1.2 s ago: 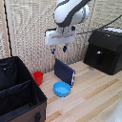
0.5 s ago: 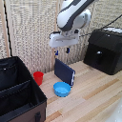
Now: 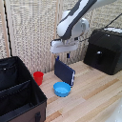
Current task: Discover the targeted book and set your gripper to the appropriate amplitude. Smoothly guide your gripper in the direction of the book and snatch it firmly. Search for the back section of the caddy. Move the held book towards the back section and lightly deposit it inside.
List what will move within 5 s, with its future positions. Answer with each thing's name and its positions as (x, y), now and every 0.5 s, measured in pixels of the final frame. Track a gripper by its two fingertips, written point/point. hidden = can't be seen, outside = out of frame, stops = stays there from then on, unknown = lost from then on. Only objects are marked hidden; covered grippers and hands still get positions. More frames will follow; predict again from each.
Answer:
dark blue book: (65, 72) (65, 72) (65, 72) (64, 73) (62, 65) (62, 53) (63, 43) (63, 37) (59, 36) (50, 40) (40, 39)
gripper: (69, 57)/(59, 59) (69, 64)/(60, 66) (69, 68)/(60, 70) (65, 69)/(62, 70) (63, 62)/(61, 62) (62, 49)/(60, 49) (65, 38)/(62, 38) (67, 32)/(65, 32) (65, 33)/(63, 32) (54, 37)/(53, 36) (45, 34)/(44, 34)

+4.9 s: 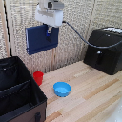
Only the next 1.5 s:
dark blue book: (43, 39) (31, 37) (20, 39) (10, 43)
gripper: (47, 35)/(46, 34) (37, 33)/(35, 32) (25, 35)/(23, 33) (13, 41)/(12, 39)

